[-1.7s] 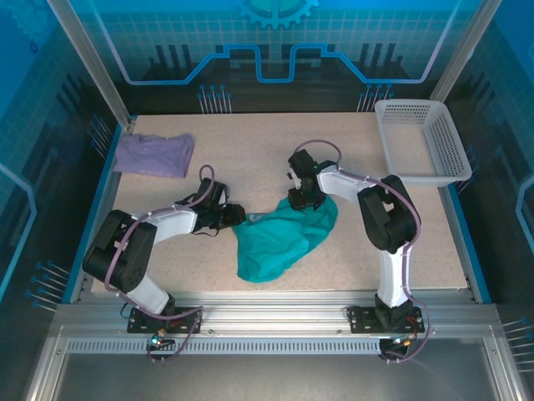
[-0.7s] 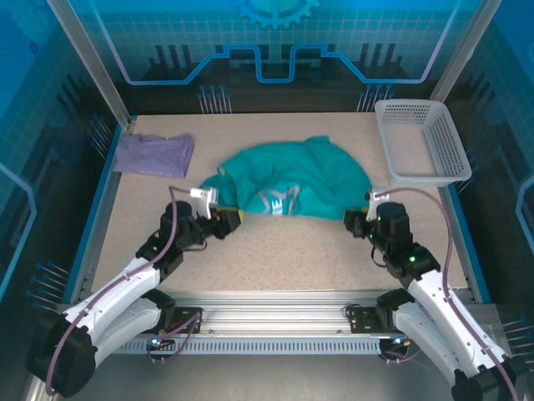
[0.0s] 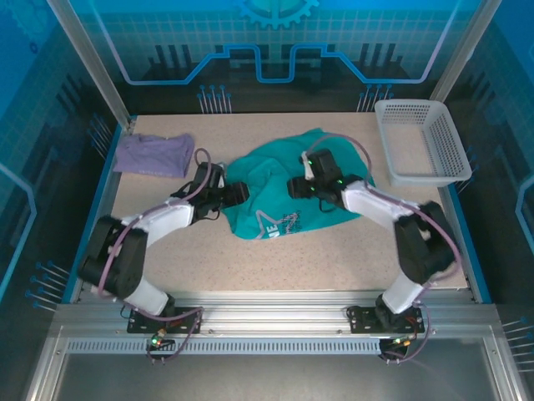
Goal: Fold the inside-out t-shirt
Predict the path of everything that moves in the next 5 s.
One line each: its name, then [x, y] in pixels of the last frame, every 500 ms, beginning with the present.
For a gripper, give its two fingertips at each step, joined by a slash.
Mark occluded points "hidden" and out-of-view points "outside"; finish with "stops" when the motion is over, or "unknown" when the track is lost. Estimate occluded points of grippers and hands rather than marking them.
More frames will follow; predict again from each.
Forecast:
teal t-shirt: [295, 187] [290, 195] [286, 201] [288, 203] [290, 205] [292, 206] [294, 206] [294, 208] [292, 212] stops
robot's left gripper: [227, 197]/[244, 192] [243, 200]/[243, 200] [237, 239]/[244, 240] [254, 216]/[268, 226] [273, 212]/[283, 221] [283, 216]/[283, 217] [276, 207]/[276, 207] [273, 207]/[274, 207] [269, 206]/[269, 206] [265, 199]/[265, 199] [273, 203]/[273, 203]
robot's right gripper: [292, 187]/[308, 184] [286, 174]/[286, 174] [303, 206]/[303, 206] [304, 213]/[304, 213] [305, 212]/[305, 212] [309, 209]/[309, 209] [308, 209]/[319, 205] [292, 229]/[311, 216] [292, 214]/[292, 214] [294, 224]/[297, 220] [287, 224]/[301, 207]

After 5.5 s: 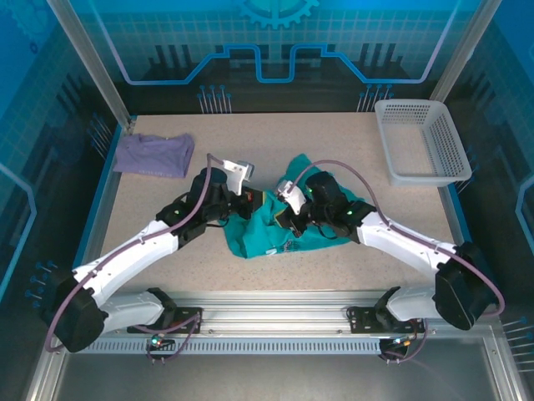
robot's left gripper: [264, 194]/[264, 194] [246, 188]/[256, 192] [260, 218]/[268, 223] [268, 220]/[272, 222] [271, 217]/[275, 220] [283, 213]/[287, 216] [284, 212]/[287, 215] [286, 212]/[286, 212] [279, 205]/[279, 205] [275, 208]/[275, 208] [261, 195]/[264, 195]
robot's right gripper: [276, 216]/[276, 216] [279, 216]/[280, 216] [283, 211]/[283, 211] [287, 206]/[287, 206] [289, 207]/[289, 207] [289, 207]/[289, 207] [289, 207]/[289, 206] [294, 208]/[298, 205] [300, 223]/[311, 213] [284, 217]/[284, 217] [288, 216]/[288, 216]

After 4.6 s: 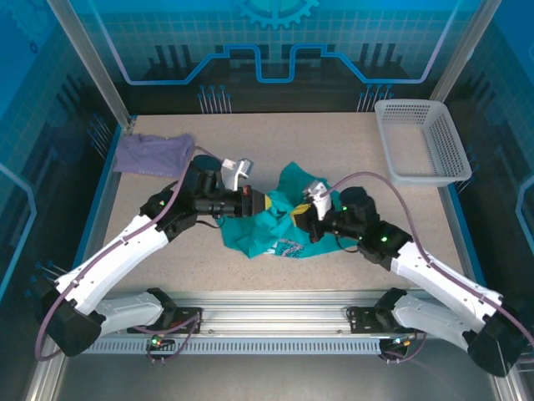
robot's left gripper: [270, 203]/[270, 203] [258, 200]/[264, 200] [259, 208]/[268, 211] [260, 198]/[269, 202] [271, 200]/[271, 201] [270, 203]/[270, 203] [271, 203]/[271, 203] [265, 198]/[266, 198] [247, 192]/[255, 193] [251, 207]/[259, 209] [256, 204]/[263, 205]
robot's right gripper: [291, 213]/[291, 213] [287, 214]/[287, 214] [286, 212]/[286, 212] [289, 212]/[289, 212] [297, 206]/[297, 206] [306, 203]/[317, 197] [277, 228]/[288, 214] [293, 206]/[293, 206] [282, 205]/[282, 205] [280, 199]/[280, 198] [280, 197]/[280, 197]

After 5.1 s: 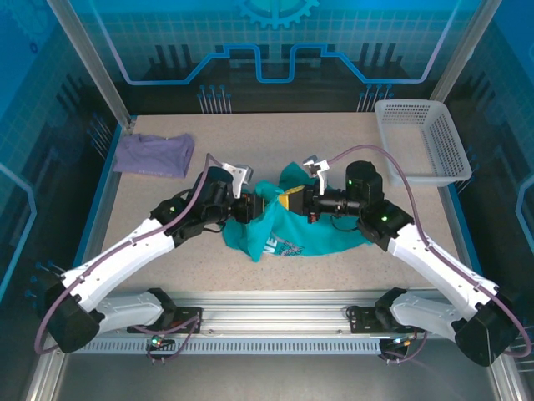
robot's left gripper: [255, 201]/[262, 203] [268, 189]/[269, 189] [265, 199]/[265, 200] [267, 203]/[267, 203] [265, 196]/[265, 196] [264, 196]/[264, 196] [245, 195]/[246, 195] [237, 204]/[246, 209] [261, 212]/[267, 222] stops
robot's right gripper: [281, 197]/[281, 197] [283, 204]/[283, 204] [299, 195]/[299, 195] [303, 203]/[309, 199] [284, 227]/[295, 220] [276, 217]/[281, 215] [281, 211]/[281, 211] [281, 205]/[281, 205] stops

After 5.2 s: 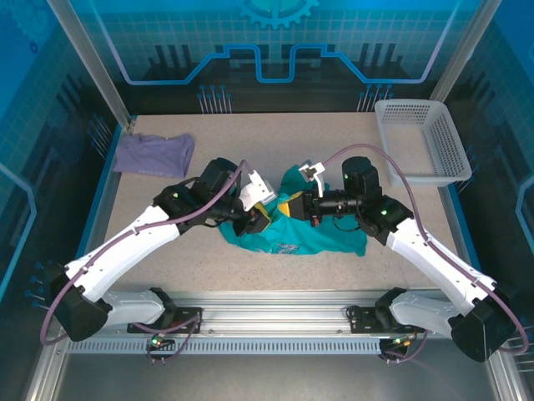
robot's left gripper: [266, 216]/[270, 222] [268, 220]/[268, 220] [267, 224]/[267, 224] [265, 237]/[265, 237] [257, 230]/[257, 230] [256, 223]/[256, 223] [260, 219]/[260, 219] [302, 217]/[303, 217] [306, 193]/[306, 193] [295, 180]/[295, 180] [280, 218]/[280, 218]
robot's right gripper: [281, 206]/[281, 206] [287, 201]/[287, 201] [288, 201]/[290, 199] [294, 212]/[305, 206] [275, 223]/[278, 221] [308, 201]/[309, 201] [276, 239]/[281, 229] [315, 214]/[316, 214] [332, 211]/[332, 211] [311, 198]/[324, 188] [297, 213]/[297, 213]

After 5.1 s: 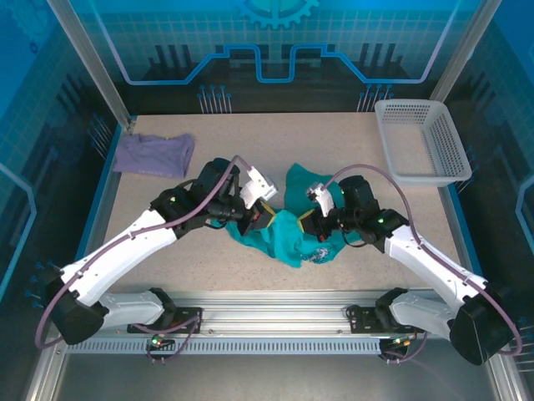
robot's left gripper: [274, 216]/[275, 216] [260, 202]/[270, 206] [260, 242]/[273, 244] [271, 256]/[278, 256] [268, 269]/[271, 270] [254, 267]/[265, 271] [268, 259]/[279, 264] [281, 254]/[291, 260] [290, 256]/[290, 256] [268, 236]/[268, 236] [234, 218]/[234, 218]
robot's right gripper: [298, 222]/[298, 222] [300, 225]/[300, 225] [297, 252]/[297, 252] [310, 239]/[322, 236] [296, 239]/[305, 237] [291, 255]/[291, 255] [294, 265]/[294, 265] [294, 264]/[294, 264] [295, 263]/[295, 263] [297, 236]/[307, 230] [304, 215]/[321, 213]

